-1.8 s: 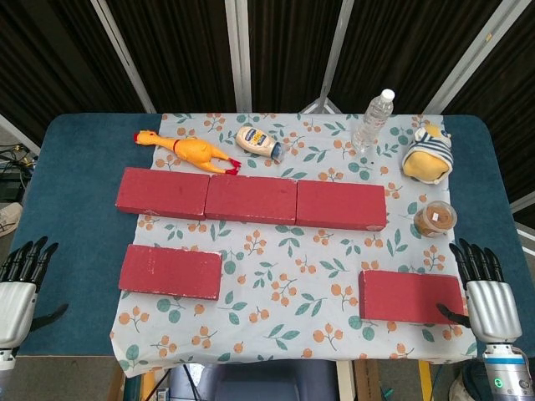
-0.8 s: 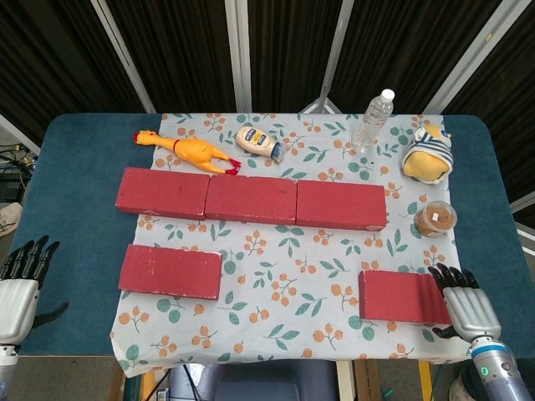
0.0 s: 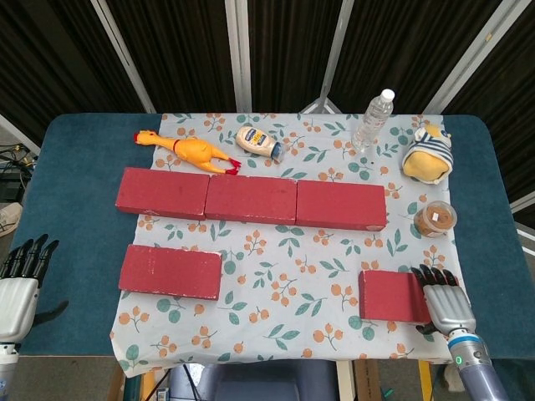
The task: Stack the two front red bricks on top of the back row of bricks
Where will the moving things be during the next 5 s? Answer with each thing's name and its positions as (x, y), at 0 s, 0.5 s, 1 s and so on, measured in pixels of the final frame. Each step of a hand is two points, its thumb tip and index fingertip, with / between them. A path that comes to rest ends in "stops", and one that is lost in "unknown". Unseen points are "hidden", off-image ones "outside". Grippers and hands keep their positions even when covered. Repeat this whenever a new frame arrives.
red brick: (411, 297) (411, 297) (412, 295) (413, 293) (408, 273) (375, 223) (312, 193) (295, 195) (295, 195) (288, 197) (288, 195)
left robot hand: (68, 302)/(58, 241) (67, 302)/(57, 241) (68, 302)/(58, 241) (69, 302)/(60, 242) (66, 301)/(55, 241) (61, 296)/(48, 237) (58, 294)/(43, 234) (57, 292)/(43, 232) (56, 292)/(41, 231) stops
right robot hand: (416, 327)/(411, 268) (409, 323)/(403, 266) (409, 321)/(404, 264) (411, 320)/(405, 267) (407, 300)/(401, 245) (373, 250)/(370, 193) (307, 216)/(308, 163) (286, 217)/(291, 165) (286, 216)/(292, 165) (278, 218)/(283, 169) (279, 216)/(283, 165)

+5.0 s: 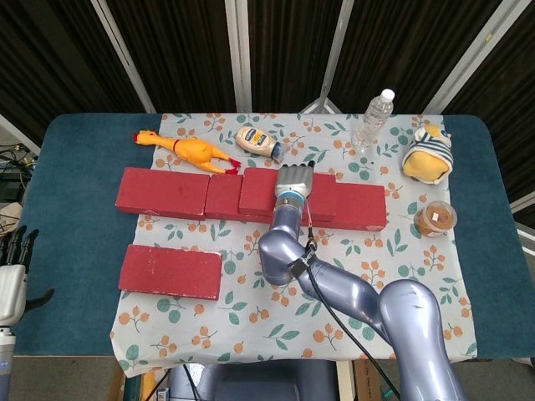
left robot hand: (53, 290)/(38, 230) (53, 289)/(38, 230) (54, 290)/(39, 231) (54, 290)/(39, 231) (55, 290)/(40, 230) (56, 289)/(41, 230) (55, 290)/(40, 230) (54, 289)/(39, 230) (54, 289)/(38, 230) (64, 292)/(51, 233) (78, 296)/(69, 236)
right robot hand: (279, 216)/(283, 165) (281, 216)/(286, 165) (281, 216)/(286, 165) (281, 216)/(286, 165) (282, 216)/(287, 164) (281, 216)/(286, 164) (280, 216)/(285, 165) (277, 216)/(280, 165) (275, 217)/(273, 162) (332, 230)/(334, 168) (402, 246)/(412, 177)

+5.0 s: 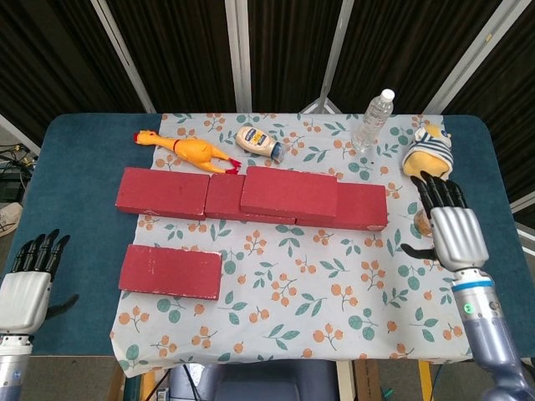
red brick with chipped edges: (171, 272) (171, 272) (171, 272) (171, 272) (171, 272) (171, 272) (171, 271) (170, 270) (170, 259) (174, 228) (179, 186)
left robot hand: (78, 296)/(69, 236) (87, 297)/(85, 236) (105, 295)/(116, 235) (131, 292)/(150, 235) (153, 294)/(174, 239) (160, 294)/(181, 242) (161, 296)/(182, 244) (158, 295)/(179, 245) (156, 284)/(178, 234) (159, 254)/(180, 201) (162, 211)/(185, 159)
right robot hand: (402, 246)/(412, 177) (427, 302)/(443, 240) (426, 309)/(442, 248) (424, 311)/(439, 250) (425, 311)/(439, 250) (425, 310)/(440, 250) (426, 310)/(442, 250) (426, 311)/(441, 250) (426, 311)/(440, 251) (428, 309)/(443, 250) (433, 304)/(451, 248)

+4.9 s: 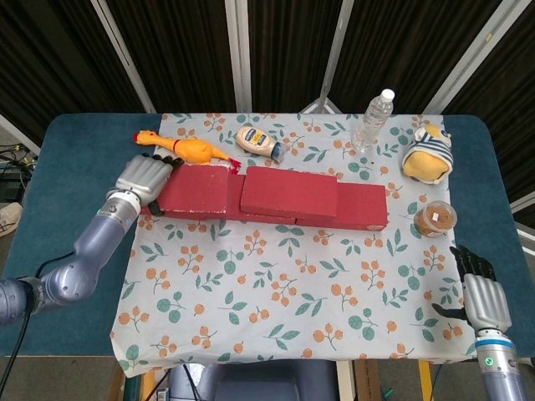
red brick with chipped edges: (178, 188) (182, 178) (181, 178) (182, 180) (186, 181) (188, 183) (192, 183) (197, 185) stops
left robot hand: (161, 214)/(183, 161) (166, 200)/(191, 151) (167, 199)/(191, 152) (168, 200)/(190, 154) (171, 201)/(193, 156) (174, 202)/(196, 158) (178, 202)/(200, 158) (182, 203)/(203, 159) stops

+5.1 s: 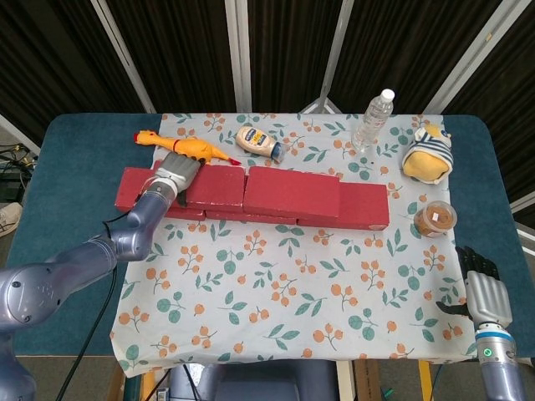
robot's left hand: (193, 185) (193, 182) (195, 181) (198, 183) (198, 182) (198, 183) (201, 183) (201, 184) (202, 182) stops

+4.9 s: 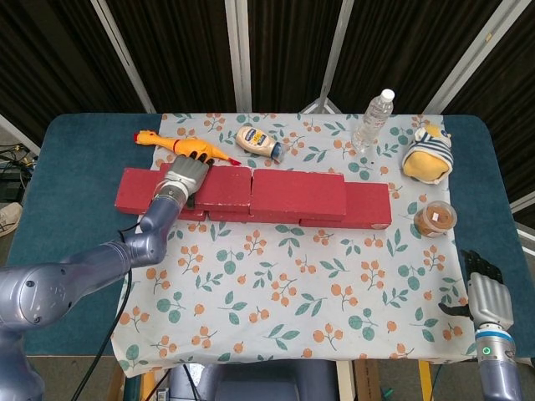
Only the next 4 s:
left robot hand: (191, 207)/(213, 160) (197, 207)/(220, 160) (193, 203)/(216, 155) (157, 198)/(175, 145) (129, 205)/(140, 163) (130, 211)/(143, 172) (138, 215)/(153, 176) (148, 217)/(160, 176) (131, 219)/(143, 180)

